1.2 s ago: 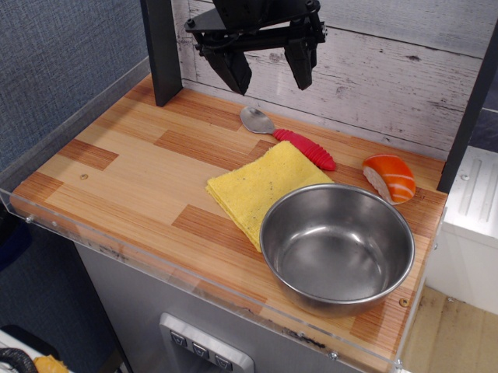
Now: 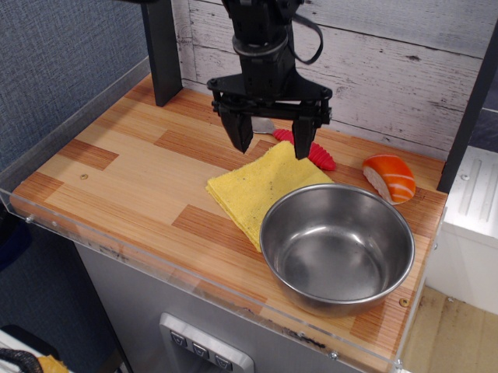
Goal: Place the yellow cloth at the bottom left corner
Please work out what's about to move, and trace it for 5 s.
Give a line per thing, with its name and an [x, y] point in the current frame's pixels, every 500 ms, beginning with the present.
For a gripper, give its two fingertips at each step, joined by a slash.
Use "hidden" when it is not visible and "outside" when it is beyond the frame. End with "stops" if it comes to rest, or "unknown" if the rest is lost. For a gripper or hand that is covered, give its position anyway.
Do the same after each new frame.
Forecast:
yellow cloth: [272, 194] [272, 194] [272, 194] [261, 193] [243, 191] [220, 188] [178, 179] [139, 172] [110, 168] [103, 167] [103, 167]
black robot gripper: [243, 152]/[301, 159] [241, 180]/[298, 187] [240, 200]/[296, 207] [227, 205]/[282, 212] [208, 203]/[261, 209] [184, 199]/[236, 205] [141, 191]/[193, 194] [100, 185]/[154, 186] [72, 183]/[126, 182] [67, 178]/[121, 175] [67, 157]/[123, 151]

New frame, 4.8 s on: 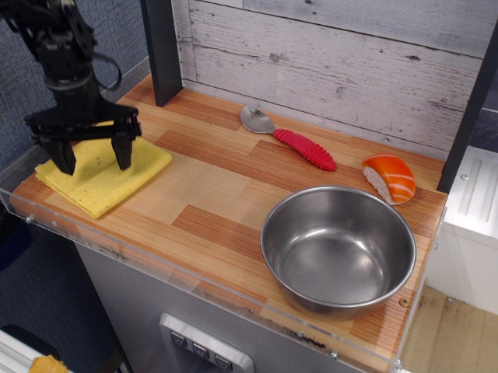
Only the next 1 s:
black robot gripper: [70, 174]/[124, 169] [62, 131]/[120, 123] [58, 120]/[118, 112]

